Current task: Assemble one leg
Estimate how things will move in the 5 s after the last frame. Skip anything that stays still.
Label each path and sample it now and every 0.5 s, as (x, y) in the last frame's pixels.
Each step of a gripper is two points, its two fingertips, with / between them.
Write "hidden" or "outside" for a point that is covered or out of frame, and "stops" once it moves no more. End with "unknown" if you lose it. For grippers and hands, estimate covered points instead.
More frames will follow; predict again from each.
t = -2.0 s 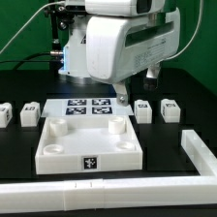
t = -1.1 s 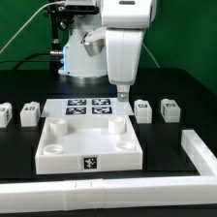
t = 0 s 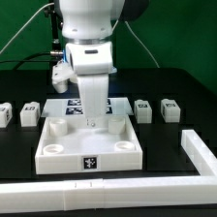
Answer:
white square tabletop: (89, 144) (89, 144) (93, 146) (97, 147) (110, 149) (146, 157) (146, 160) stops
gripper: (92, 125)/(89, 110) (90, 129)/(88, 117) (89, 124)/(89, 122) (89, 124)/(89, 122) (117, 125)/(117, 124) (140, 134)/(139, 132) (139, 137)/(139, 135) (141, 145)/(136, 129) (141, 146)/(135, 128) (142, 128)/(141, 112) (162, 109)/(182, 98)

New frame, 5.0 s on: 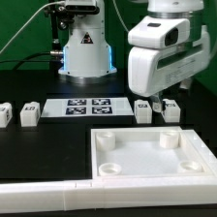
white table leg with tags: (171, 111) (171, 111) (171, 111) (171, 111) (171, 111) (171, 111) (173, 110) (173, 109) (174, 97) (169, 73) (167, 58)
gripper: (162, 109)/(182, 98) (165, 109)/(197, 102) (167, 98)/(198, 93) (164, 98)/(194, 94) (164, 103)/(193, 99) (161, 110)/(189, 107) (169, 110)/(182, 108) (169, 110)/(181, 108) (170, 99)/(184, 96) (158, 66)/(174, 64) (155, 45)/(173, 43)

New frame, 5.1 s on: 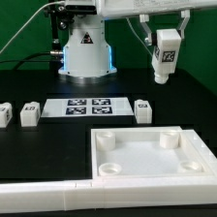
white table leg with tags: (166, 55) (182, 78) (185, 87) (185, 101) (190, 125) (191, 136) (191, 143) (192, 144) stops
gripper: (156, 44)/(173, 43) (168, 58)/(187, 56) (172, 76)/(192, 72) (170, 88)/(190, 84) (178, 113)/(197, 109) (178, 123)/(198, 118) (177, 132)/(197, 128) (178, 130)/(198, 127) (164, 133)/(208, 126) (164, 133)/(208, 126) (169, 118)/(214, 109)

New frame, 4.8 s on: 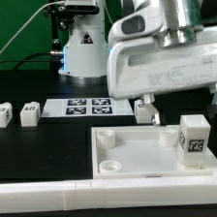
gripper: (166, 123)/(211, 115) (173, 119)/outside (172, 125)/outside (170, 124)/outside (167, 141)/(215, 134) (180, 138)/(202, 137) (180, 135)/(200, 140) (192, 134)/(200, 142) (181, 134)/(209, 146) (174, 137)/outside (181, 140)/(208, 137)

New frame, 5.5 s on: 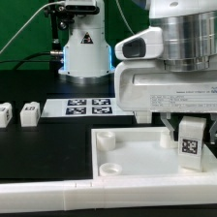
gripper: (183, 140)/(205, 141) (189, 139)/(202, 146) (184, 135)/(212, 148) (176, 131)/outside (169, 143)/(215, 134) (181, 140)/(204, 138) (179, 137)/(199, 141) (186, 136)/(192, 144) (183, 134)/(203, 149) (179, 135)/outside (173, 141)/outside

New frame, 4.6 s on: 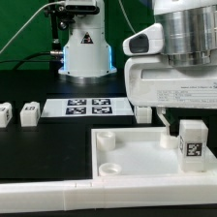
white square tabletop: (147, 160) (147, 160) (147, 160) (147, 160) (147, 160) (147, 160) (147, 160) (147, 160) (147, 160) (146, 160) (139, 159)
white table leg with tags: (193, 147) (194, 147) (194, 147) (192, 147) (195, 147) (192, 147) (192, 147) (192, 147) (192, 147) (191, 147) (181, 146)
gripper: (179, 135)/outside (175, 141)/outside (184, 140)/(207, 138) (180, 138)/(202, 142) (191, 135)/(196, 144) (197, 136)/(196, 145) (195, 128)/outside (185, 132)/outside (162, 137)/(209, 136) (173, 137)/(202, 136) (178, 134)/(198, 138)

